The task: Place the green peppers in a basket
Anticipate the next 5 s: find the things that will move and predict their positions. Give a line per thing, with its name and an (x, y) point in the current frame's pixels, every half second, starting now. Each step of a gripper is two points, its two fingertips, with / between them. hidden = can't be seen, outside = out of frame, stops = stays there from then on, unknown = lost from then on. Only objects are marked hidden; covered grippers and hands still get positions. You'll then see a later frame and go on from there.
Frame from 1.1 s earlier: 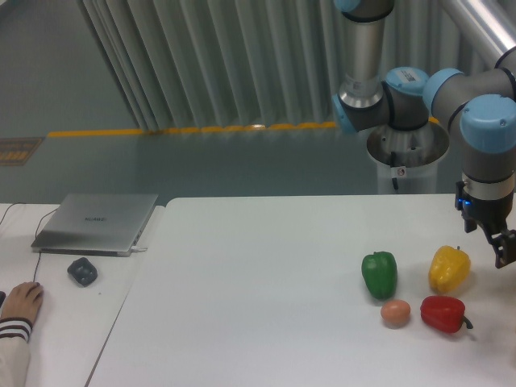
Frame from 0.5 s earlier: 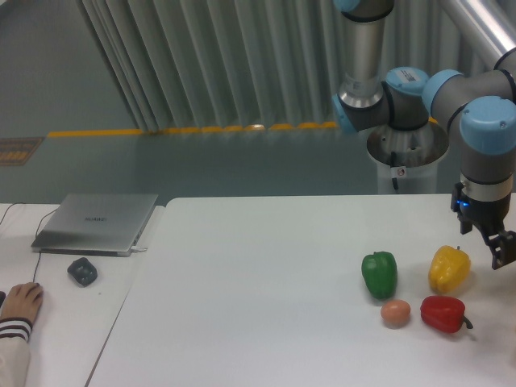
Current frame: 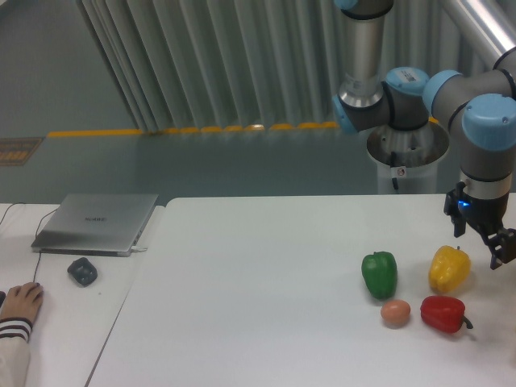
green bell pepper: (380, 275) (380, 275) (380, 275) (380, 275) (380, 275) (380, 275) (380, 275) (382, 276) (383, 274) (388, 263) (434, 257)
gripper: (493, 262)/(457, 236) (494, 268)/(457, 243) (458, 275)/(417, 256) (403, 267)/(359, 259) (397, 264)/(354, 262) (398, 271)/(356, 268) (403, 275)/(361, 273) (405, 276)/(364, 274) (396, 284)/(361, 281) (396, 271)/(373, 270) (444, 257)/(418, 249)

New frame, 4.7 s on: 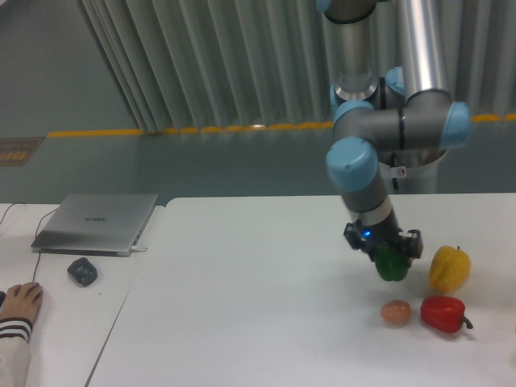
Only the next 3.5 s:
green bell pepper: (390, 259) (455, 257) (506, 255) hidden hidden hidden hidden hidden
gripper: (403, 266)/(379, 263) (470, 256)/(445, 244) outside outside outside outside outside outside/(487, 226)

